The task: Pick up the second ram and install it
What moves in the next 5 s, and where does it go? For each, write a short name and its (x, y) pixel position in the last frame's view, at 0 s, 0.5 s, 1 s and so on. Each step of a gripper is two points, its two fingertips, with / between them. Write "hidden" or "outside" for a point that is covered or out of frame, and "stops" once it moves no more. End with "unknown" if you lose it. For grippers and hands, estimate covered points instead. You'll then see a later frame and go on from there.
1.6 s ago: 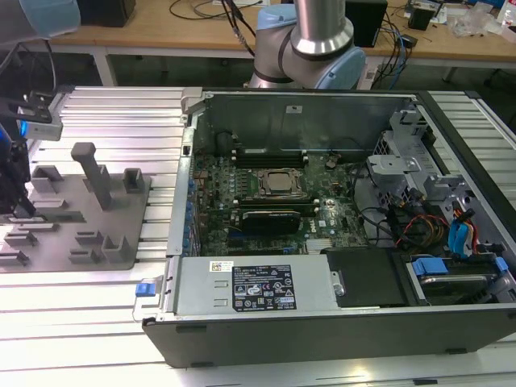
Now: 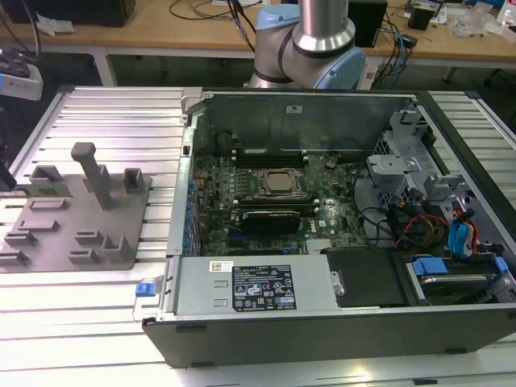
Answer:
green RAM stick: (23, 191) (17, 181) (12, 170) (7, 160) (2, 149) (0, 141) (0, 133) (0, 129) (2, 129) (26, 129) (51, 129)
gripper: (10, 200)/(10, 200) (6, 195)/(6, 195) outside outside outside outside outside outside outside (20, 141)/(20, 141) (42, 140)/(42, 140)

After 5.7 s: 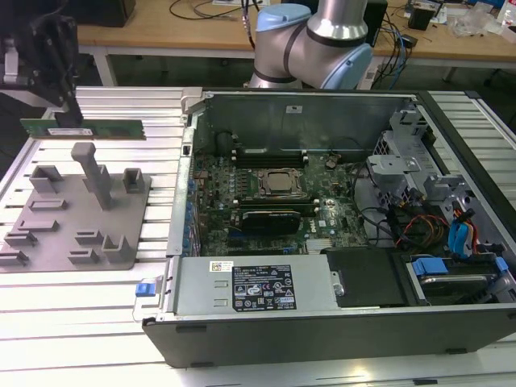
green RAM stick: (84, 129) (108, 129) (132, 129) (154, 129) (178, 129) (206, 130) (234, 135) (253, 140) (262, 143) (271, 145) (280, 148)
gripper: (76, 140)/(76, 140) (99, 140)/(99, 140) (126, 140)/(126, 140) (148, 140)/(148, 140) (165, 140)/(165, 140) (190, 140)/(190, 140) (221, 142)/(221, 142) (252, 151)/(252, 151) (272, 155)/(272, 155) (277, 158)/(277, 158) (276, 159)/(276, 159)

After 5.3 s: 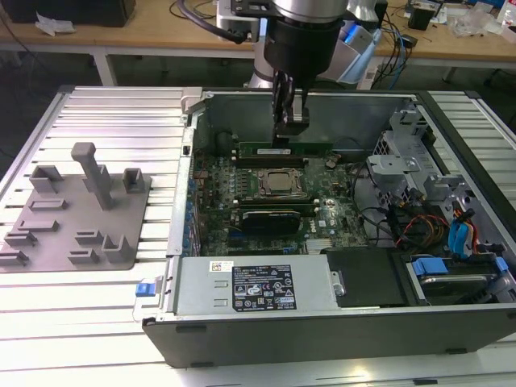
green RAM stick: (285, 150) (284, 151) (282, 156) (281, 164) (280, 165) (280, 166) (280, 167) (280, 167) (280, 168) (279, 173) (279, 176)
gripper: (276, 158)/(276, 158) (274, 156)/(274, 156) (273, 162)/(273, 162) (271, 170)/(271, 170) (271, 175)/(271, 175) (271, 176)/(271, 176) (271, 176)/(271, 176) (271, 175)/(271, 175) (271, 176)/(271, 176) (270, 180)/(270, 180) (270, 183)/(270, 183)

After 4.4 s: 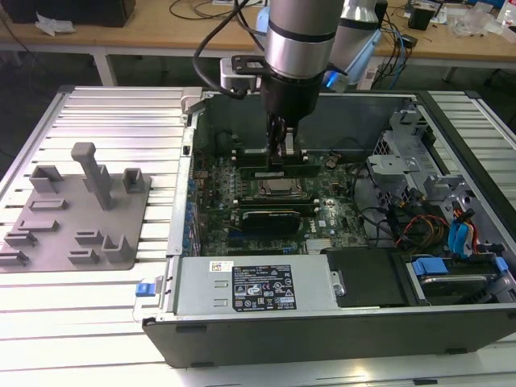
green RAM stick: (280, 172) (279, 175) (279, 179) (279, 182) (278, 184) (277, 186) (277, 188) (277, 191) (277, 193) stops
gripper: (270, 179)/(270, 179) (270, 183)/(270, 183) (269, 186)/(269, 186) (269, 190)/(269, 190) (268, 192)/(268, 192) (267, 193)/(267, 193) (267, 195)/(267, 195) (267, 198)/(267, 198) (267, 200)/(267, 200) stops

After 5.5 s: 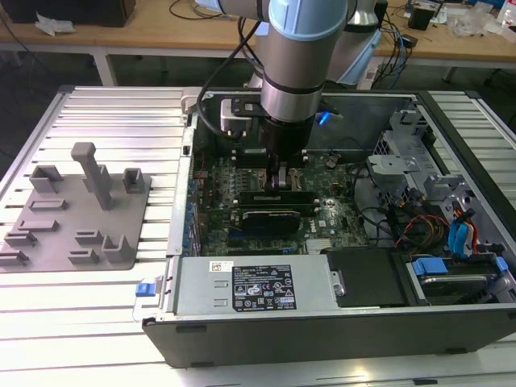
gripper: (268, 204)/(268, 204) (268, 204)/(268, 204) (268, 204)/(268, 204) (268, 204)/(268, 204) (268, 206)/(268, 206) (268, 208)/(268, 208) (267, 204)/(268, 210) (273, 197)/(273, 203) (279, 198)/(280, 203) stops

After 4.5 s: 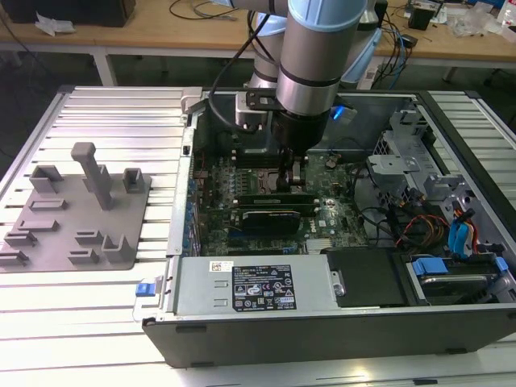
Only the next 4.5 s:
gripper: (279, 200)/(279, 200) (279, 200)/(279, 200) (279, 200)/(279, 200) (279, 199)/(279, 199) (283, 199)/(283, 199) (298, 199)/(298, 199) (308, 199)/(308, 199) (307, 202)/(307, 202) stops

